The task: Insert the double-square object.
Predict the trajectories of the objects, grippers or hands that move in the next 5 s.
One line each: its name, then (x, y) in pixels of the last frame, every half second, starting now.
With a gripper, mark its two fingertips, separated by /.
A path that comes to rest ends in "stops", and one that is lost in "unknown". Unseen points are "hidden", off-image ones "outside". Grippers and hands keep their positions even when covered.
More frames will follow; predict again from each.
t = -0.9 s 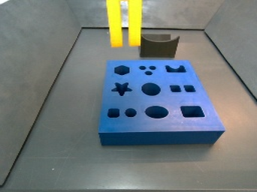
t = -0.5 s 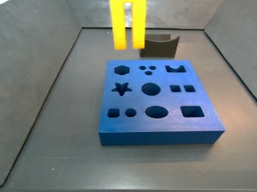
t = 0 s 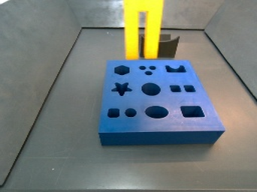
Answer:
yellow double-square peg: (143, 2) (158, 5) (165, 15) (175, 19) (177, 27) (179, 34) (183, 38) (179, 52) (184, 53) (189, 55) (194, 55)
gripper: outside outside outside outside (190, 11)/(166, 12) (193, 11)/(169, 13) (197, 12)/(172, 14) (193, 33)/(172, 33) (197, 35)/(176, 35) (202, 38)/(181, 38) (208, 37)/(188, 37)

